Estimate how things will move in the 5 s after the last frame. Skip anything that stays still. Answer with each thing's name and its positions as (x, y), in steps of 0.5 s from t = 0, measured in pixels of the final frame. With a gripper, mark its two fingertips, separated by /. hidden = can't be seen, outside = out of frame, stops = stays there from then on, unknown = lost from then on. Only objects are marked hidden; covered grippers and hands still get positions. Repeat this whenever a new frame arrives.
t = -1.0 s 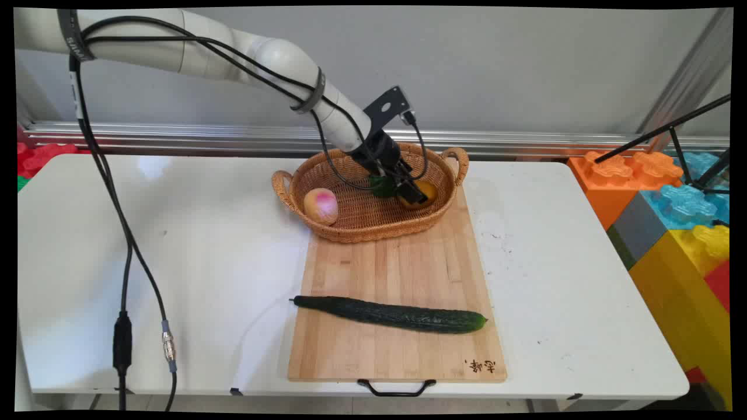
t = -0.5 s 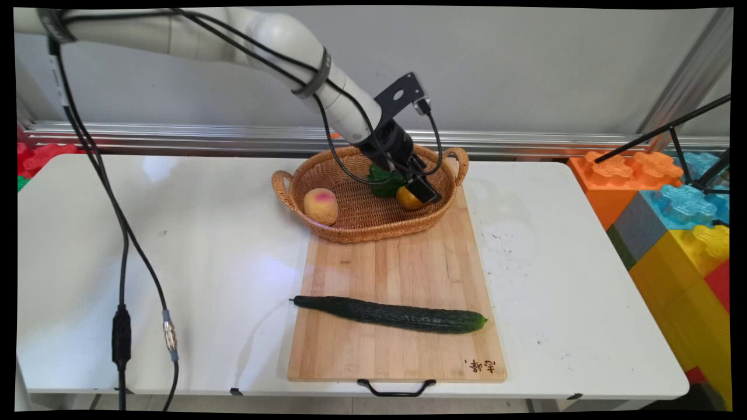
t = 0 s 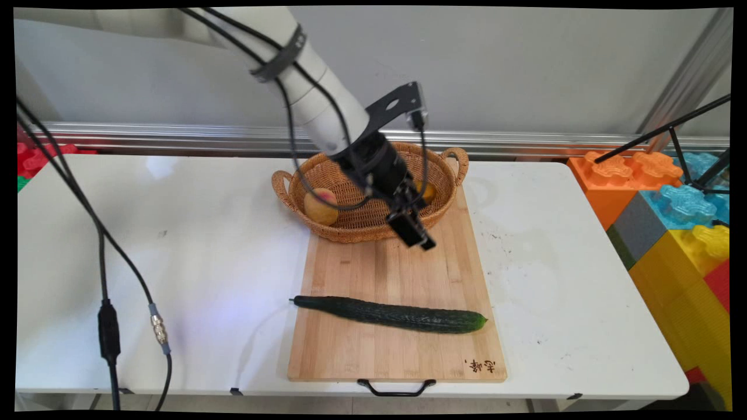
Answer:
long green cucumber: (393, 315) (393, 315) (393, 315) (393, 315) (393, 315) (394, 317) (398, 313) (417, 265) (410, 195) (399, 174) (392, 187)
black robot gripper: (413, 244)/(430, 246) (397, 288)/(409, 256) (388, 316)/(396, 270) (388, 323)/(396, 282) (389, 330)/(395, 294) (384, 326)/(392, 307) (389, 321)/(396, 302) (403, 273)/(410, 252) (399, 202)/(406, 185) (392, 180)/(398, 162) (386, 191)/(392, 173)

